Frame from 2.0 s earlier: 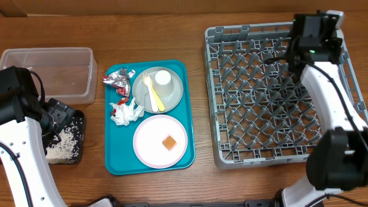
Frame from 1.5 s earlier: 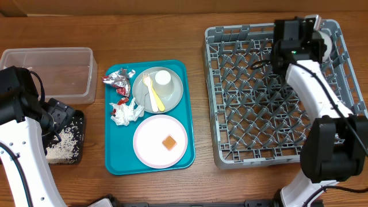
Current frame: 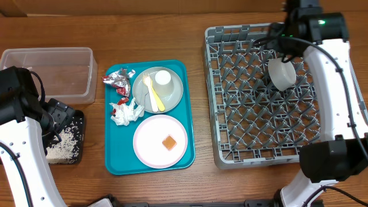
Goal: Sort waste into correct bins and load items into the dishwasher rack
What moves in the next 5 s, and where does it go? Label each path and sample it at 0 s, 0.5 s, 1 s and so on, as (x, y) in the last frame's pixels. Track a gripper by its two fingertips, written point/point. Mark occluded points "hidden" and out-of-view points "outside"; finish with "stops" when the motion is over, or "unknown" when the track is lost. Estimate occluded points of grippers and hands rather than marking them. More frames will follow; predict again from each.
robot's left gripper: (46, 150)/(66, 119) (46, 150)/(67, 119) (46, 150)/(67, 119) (46, 150)/(67, 120) (46, 150)/(67, 120) (46, 150)/(67, 120) (46, 150)/(67, 120) (49, 143)/(67, 112) (89, 140)/(114, 116) (134, 131)/(165, 125) (171, 148)/(193, 152)
robot's right gripper: (273, 43)/(290, 47) (296, 69)/(297, 69) (272, 69)/(272, 69) (265, 56)/(271, 60) (279, 52)/(308, 66) (331, 48)/(367, 67) (363, 56)/outside (358, 55)/outside stops

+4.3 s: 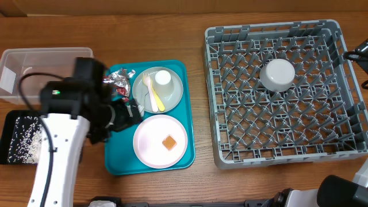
pink plate: (160, 141) (160, 141) (160, 141) (160, 141) (160, 141) (160, 141) (160, 141) (158, 141) (154, 143) (157, 138) (148, 131)
robot's left gripper: (115, 133)/(145, 120) (159, 142)/(183, 143) (180, 155)/(197, 162) (175, 150)/(193, 158) (170, 153)/(189, 161) (167, 154)/(186, 164) (176, 156)/(188, 163) (178, 157)/(178, 157) (176, 156)/(176, 156) (180, 148)/(180, 148) (175, 139)/(175, 139)

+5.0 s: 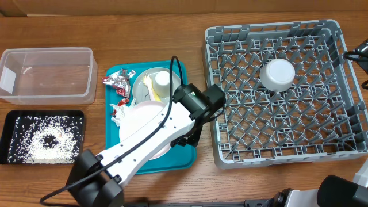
pink plate: (148, 131) (104, 128) (65, 126) (56, 121) (57, 114) (60, 107) (57, 106) (52, 108) (46, 110) (43, 110) (47, 109)
orange food square: hidden hidden hidden (56, 138) (58, 131) (61, 123) (60, 121) (57, 123) (53, 125) (54, 136) (54, 139)
robot's left gripper: (175, 139)/(175, 139) (132, 120)/(132, 120) (89, 109)/(90, 108) (79, 103)/(79, 103) (64, 101)/(64, 101) (65, 92)/(65, 92) (65, 96)/(65, 96) (49, 102)/(49, 102) (48, 99)/(48, 99) (42, 99)/(42, 99) (46, 101)/(46, 101)

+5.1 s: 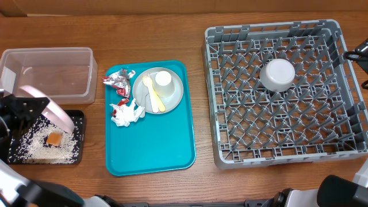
pink plate: (48, 109) (76, 116) (128, 130) (146, 138) (155, 141) (163, 141) stops
robot's left gripper: (48, 99)/(48, 99) (93, 110)/(93, 110) (150, 126)/(150, 126) (173, 137)/(173, 137) (180, 142)/(183, 142) (182, 148)/(183, 148) (154, 119)/(175, 117) (108, 111)/(139, 98) (101, 98)/(130, 82) (95, 97)/(124, 81) (86, 98)/(115, 83)
robot's right gripper: (358, 55)/outside (358, 55)/outside (358, 55)/outside (358, 55)/outside (358, 55)/outside (358, 55)/outside (358, 55)/outside (357, 44)/outside (271, 52)/(294, 65) (181, 96)/(208, 86) (163, 116)/(185, 103)

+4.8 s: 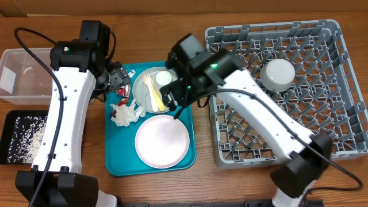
pink plate: (162, 141) (162, 141) (161, 142) (157, 142) (178, 117) (217, 77) (256, 38) (271, 26) (266, 31) (258, 37) (257, 42)
robot's left gripper: (90, 98)/(120, 83) (81, 99)/(110, 83) stops
robot's right gripper: (164, 106)/(190, 92) (162, 126)/(180, 115) (165, 130)/(180, 119) (175, 127)/(175, 126) (188, 124)/(188, 124) (211, 90)/(211, 90) (282, 41)/(282, 41) (300, 34)/(300, 34) (295, 38)/(295, 38) (284, 44)/(284, 44) (283, 48)/(284, 48)

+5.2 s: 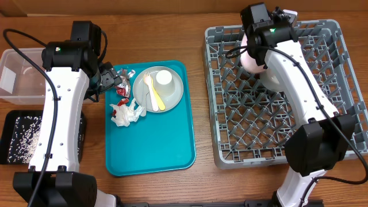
pink plate: (257, 45) (256, 56) stops
robot's left gripper: (81, 100)/(110, 84) (81, 100)/(110, 84) (81, 100)/(110, 84) (81, 100)/(110, 84) (81, 100)/(110, 84) (81, 100)/(110, 84) (101, 102)/(127, 83) (123, 128)/(148, 119) (116, 128)/(138, 119) (112, 120)/(132, 111) (119, 125)/(132, 117)
robot's right gripper: (280, 48)/(287, 50) (257, 50)/(275, 55) (255, 36)/(283, 49) (321, 33)/(350, 57) (325, 37)/(353, 62) stops

